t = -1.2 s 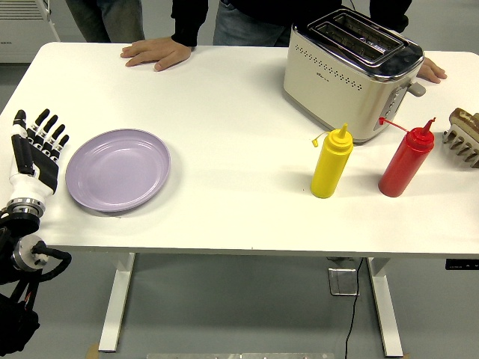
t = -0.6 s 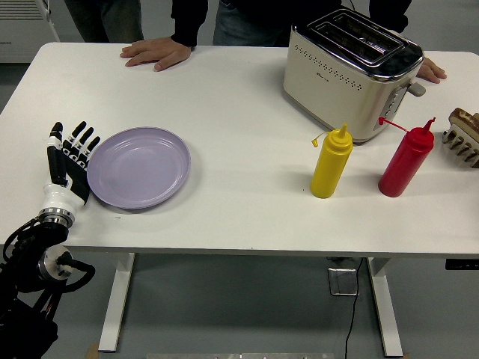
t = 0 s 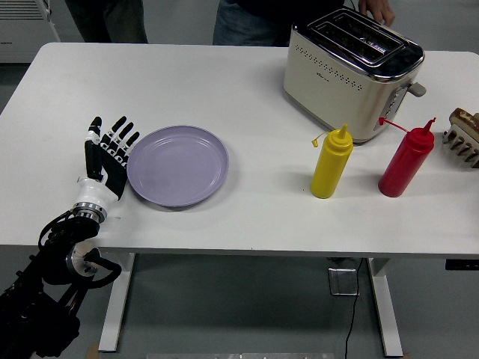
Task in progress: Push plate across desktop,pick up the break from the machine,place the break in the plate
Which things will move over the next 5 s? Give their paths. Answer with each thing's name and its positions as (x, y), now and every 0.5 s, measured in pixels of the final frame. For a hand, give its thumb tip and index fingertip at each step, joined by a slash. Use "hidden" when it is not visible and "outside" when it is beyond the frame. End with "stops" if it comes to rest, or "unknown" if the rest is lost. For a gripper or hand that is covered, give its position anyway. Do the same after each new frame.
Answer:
purple plate: (178, 167) (213, 174) (235, 181) (242, 183) stops
black and white robot hand: (98, 119)/(123, 118) (135, 117)/(162, 117) (158, 120)/(186, 121) (162, 116)/(189, 118) (75, 114)/(106, 97) (0, 118)/(36, 77) outside outside outside outside outside

